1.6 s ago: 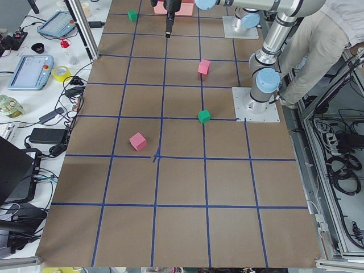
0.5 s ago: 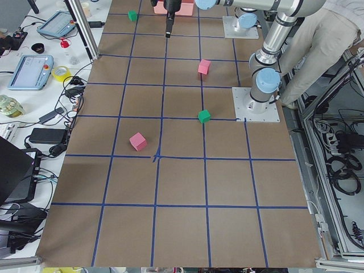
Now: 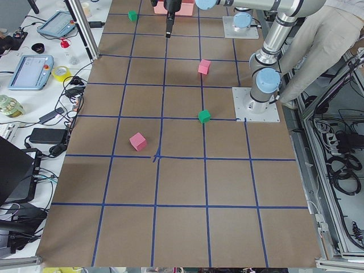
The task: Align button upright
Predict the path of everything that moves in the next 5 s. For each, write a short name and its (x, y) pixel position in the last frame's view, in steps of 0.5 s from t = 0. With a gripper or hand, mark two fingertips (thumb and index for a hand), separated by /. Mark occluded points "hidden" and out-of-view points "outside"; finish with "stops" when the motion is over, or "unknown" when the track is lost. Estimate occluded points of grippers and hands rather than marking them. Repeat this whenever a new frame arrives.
robot's right gripper: outside outside outside outside outside outside (169, 2)/outside (168, 3)/outside (169, 4)/outside (172, 6)/outside (174, 6)/(175, 1)

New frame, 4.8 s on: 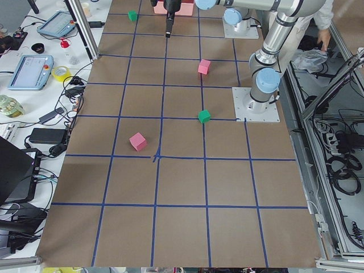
yellow-capped push button: hidden hidden hidden hidden hidden hidden hidden (162, 51) (164, 55) (166, 59) (166, 59)
human hand: (318, 43)/(322, 51) (313, 36)/(315, 42) (308, 28)/(308, 33) outside outside outside outside outside outside outside outside
robot's right gripper: (173, 6)/outside (174, 6)/(175, 1) (175, 5)/(175, 2) outside outside (159, 3)/outside (158, 30)/(159, 26) (160, 51)/(162, 48) (164, 60)/(166, 56) (166, 61)/(167, 57) (165, 58)/(167, 52)

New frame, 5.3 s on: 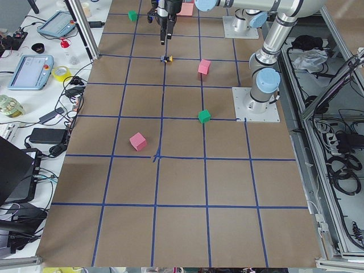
yellow-capped push button: (166, 59) (166, 59) (166, 59) (166, 59) (166, 59) (166, 59) (166, 58) (166, 58) (166, 58) (166, 53) (167, 47)
robot's left gripper: (169, 39)/(170, 28) (171, 41)/(172, 30) (170, 40)/(170, 29) (169, 41)/(168, 31) (171, 52)/(171, 42) (171, 60)/(171, 50) (170, 64)/(171, 55) (169, 62)/(171, 54) (169, 60)/(169, 56) (166, 57)/(167, 54) (171, 48)/(170, 43)
robot's right gripper: (164, 46)/(165, 38) (168, 10)/(168, 2) outside stops

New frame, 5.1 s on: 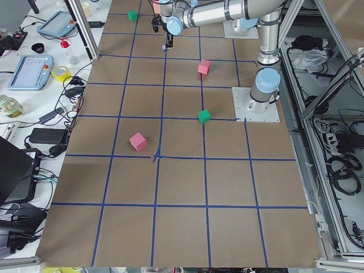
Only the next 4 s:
yellow-capped push button: (167, 47) (169, 44) hidden hidden hidden hidden hidden (167, 54) (167, 54)
robot's left gripper: (172, 46)/(171, 42) (172, 41)/(168, 37) (167, 45)/(163, 41) (168, 48)/(163, 45) (169, 50)/(164, 47) (171, 52)/(162, 46) (168, 53)/(158, 45) (168, 50)/(162, 38) (170, 43)/(169, 32)

